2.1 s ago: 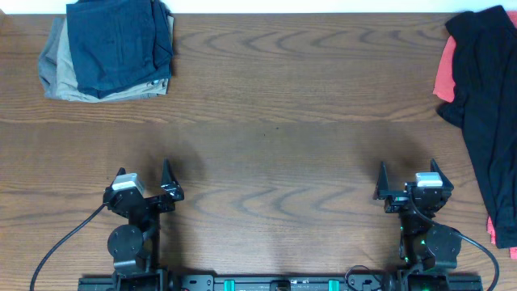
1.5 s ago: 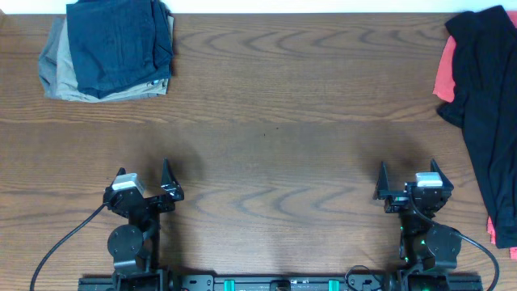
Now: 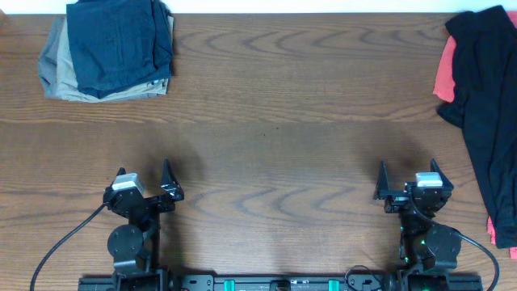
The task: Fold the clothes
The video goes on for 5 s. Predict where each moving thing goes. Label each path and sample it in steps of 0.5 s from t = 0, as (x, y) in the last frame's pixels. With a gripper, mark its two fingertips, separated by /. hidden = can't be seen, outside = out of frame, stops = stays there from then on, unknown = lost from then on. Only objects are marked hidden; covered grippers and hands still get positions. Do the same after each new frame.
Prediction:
robot's right gripper: (383, 163)/(429, 161) (383, 163)/(429, 161) (365, 168)/(405, 159) (345, 188)/(357, 174) (361, 182)/(381, 153) (402, 83)/(446, 96) (416, 88)/(458, 99) (437, 107)/(467, 119) (434, 102)/(458, 112) (443, 111)/(445, 111) (465, 98)/(465, 98)

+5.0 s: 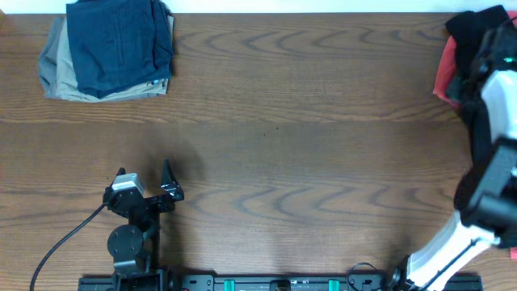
black t-shirt: (492, 111) (490, 128) (393, 109) (313, 134) (305, 134) (305, 134) (305, 134) (305, 134) (308, 134) (317, 134) (336, 129)
robot's right gripper: (465, 98)/(465, 98) (515, 55)/(515, 55) (381, 45)/(381, 45) (220, 134)/(224, 133) (281, 138)/(322, 129) (329, 159)/(372, 153) (321, 179)/(348, 177) (321, 181)/(339, 180) (337, 180)/(337, 180) (425, 86)/(427, 86) (431, 77)/(478, 93)

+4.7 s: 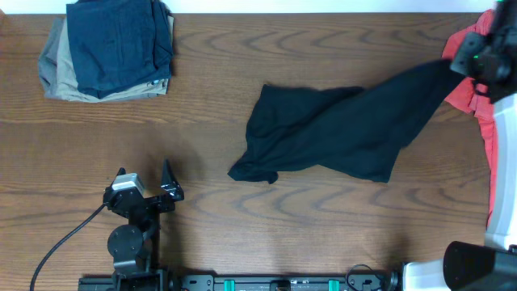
black t-shirt: (339, 128) (334, 129) (336, 129) (336, 129) (336, 129) (336, 129) (337, 130) (336, 132) (342, 136) (346, 140) (346, 141)
robot's left gripper: (124, 170)/(165, 162) (124, 170)/(165, 162) (124, 170)/(165, 162) (124, 170)/(165, 162) (124, 170)/(165, 162) (124, 170)/(165, 162) (124, 170)/(165, 162) (124, 170)/(165, 162) (124, 170)/(165, 162) (127, 170)/(167, 162) (186, 173)/(216, 181)
robot's right gripper: (465, 54)/(487, 62) (413, 98)/(457, 115) (374, 162)/(412, 177) (367, 185)/(397, 199) (366, 173)/(391, 185) (369, 174)/(390, 185) (381, 187)/(381, 187) (407, 178)/(407, 178) (425, 186)/(425, 186) (445, 196)/(445, 196) (441, 192)/(441, 192)

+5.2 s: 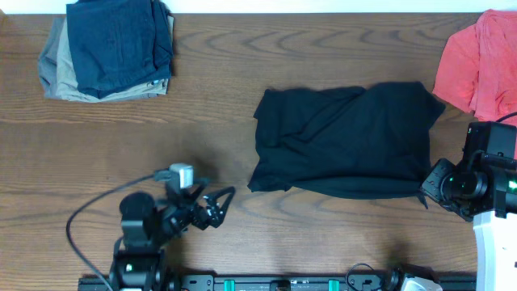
black t-shirt: (346, 141) (346, 141) (346, 141) (346, 141) (347, 137) (339, 145) (326, 167) (327, 173) stops
robot's left gripper: (206, 179)/(232, 189) (229, 190)/(259, 202) (230, 175)/(261, 187) (244, 178)/(255, 182) (252, 179)/(253, 179) (221, 163)/(222, 163) (193, 170)/(194, 170) (198, 172)/(237, 185) (207, 186)/(245, 192) (219, 194)/(241, 194) (204, 190)/(227, 187)
robot's right gripper: (437, 189)/(437, 189) (436, 191)/(436, 191) (435, 191)/(435, 191) (435, 191)/(435, 191) (435, 188)/(435, 188) (457, 164)/(457, 164) stops

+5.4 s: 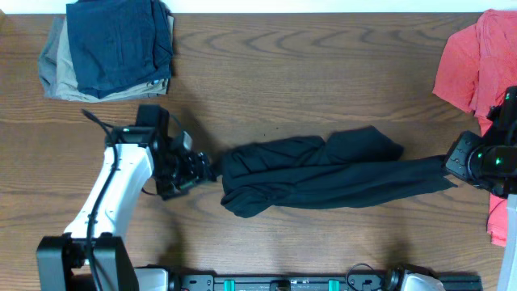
black t-shirt: (326, 174) (326, 174) (326, 174) (326, 174) (326, 174) (326, 174) (326, 174) (327, 170) (329, 167) (322, 162) (322, 101)
robot's left gripper: (188, 189)/(214, 179) (209, 211)/(229, 198) (212, 206)/(231, 192) (215, 209)/(229, 196) (219, 211)/(220, 210) (208, 204)/(231, 189) (213, 213)/(233, 200) (226, 210)/(226, 210) (193, 164)/(194, 164) (145, 155)/(146, 155) (180, 22)/(181, 22)
robot's right gripper: (460, 163)/(460, 163) (460, 163)/(460, 163) (460, 163)/(460, 163) (460, 163)/(460, 163) (460, 161)/(460, 161) (457, 163)/(457, 163) (457, 163)/(457, 163) (457, 161)/(457, 161) (487, 136)/(487, 136) (498, 132)/(498, 132) (472, 13)/(472, 13)

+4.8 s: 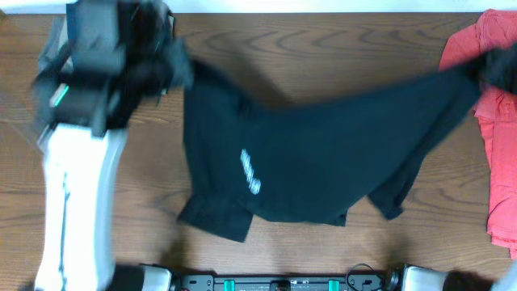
black t-shirt: (311, 152) (339, 24) (323, 74) (310, 106) (302, 126) (296, 157) (292, 177) stops
robot's left gripper: (180, 62)/(181, 62) outside (127, 25)/(128, 24) (171, 74)/(172, 74) (138, 98)/(139, 97) (163, 185)/(164, 185) (157, 184)/(186, 178) (182, 143)/(205, 136) (189, 155)/(214, 147) (190, 160)/(216, 152) (189, 161)/(218, 152)
robot's right gripper: (491, 58)/(491, 58) outside outside (431, 85)/(431, 85) (460, 111)/(460, 111) (434, 179)/(437, 180) (407, 172)/(452, 188) (407, 135)/(449, 151) (401, 127)/(436, 144) (391, 150)/(420, 164) (389, 156)/(415, 169)

